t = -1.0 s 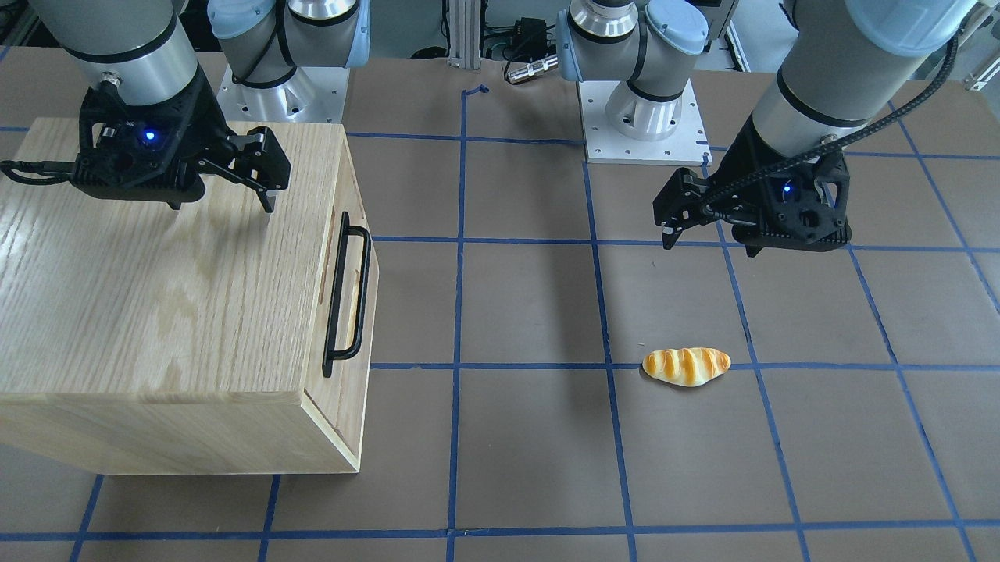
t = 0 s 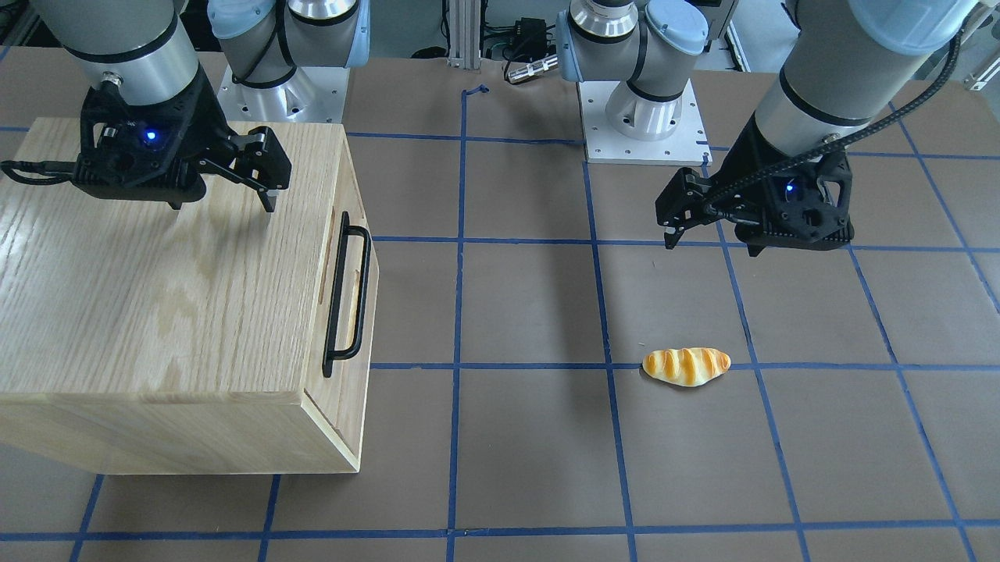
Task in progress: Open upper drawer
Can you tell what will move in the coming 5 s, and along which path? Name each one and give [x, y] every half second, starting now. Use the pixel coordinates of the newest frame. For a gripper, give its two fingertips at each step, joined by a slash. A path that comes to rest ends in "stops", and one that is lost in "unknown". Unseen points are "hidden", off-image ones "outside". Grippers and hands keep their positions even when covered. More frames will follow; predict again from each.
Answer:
wooden upper drawer with black handle: [200, 284] [200, 284] [200, 284] [200, 284] [200, 284] [200, 284] [200, 284] [200, 284] [207, 284] [214, 284] [257, 284]
robot's left gripper: [745, 250]/[670, 244] [743, 253]/[669, 248] [702, 280]/[633, 282] [561, 313]/[498, 318] [459, 317]/[395, 317] [424, 313]/[356, 309] [416, 312]/[348, 308] [417, 314]/[349, 309] [431, 322]/[362, 313] [439, 322]/[370, 310] [470, 329]/[401, 319]

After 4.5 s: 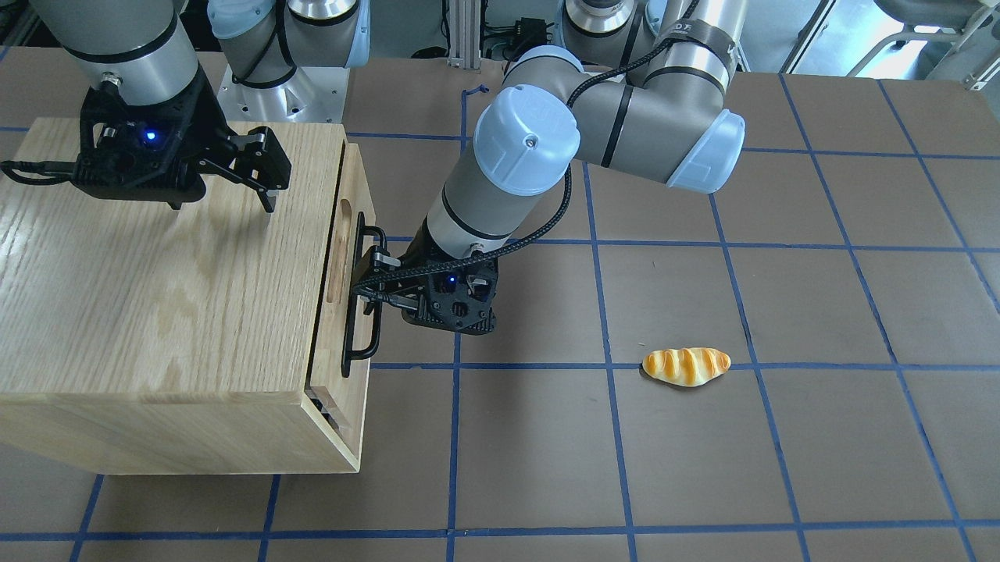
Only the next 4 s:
wooden upper drawer with black handle: [214, 284] [257, 284] [300, 284] [337, 284] [360, 284] [383, 284] stops
robot's left gripper: [439, 322]/[370, 310] [470, 329]/[401, 319] [510, 330]/[443, 320] [566, 332]/[501, 323] [600, 329]/[535, 321] [655, 278]/[585, 273] [719, 185]/[638, 181] [754, 206]/[673, 198] [750, 206]/[671, 200]

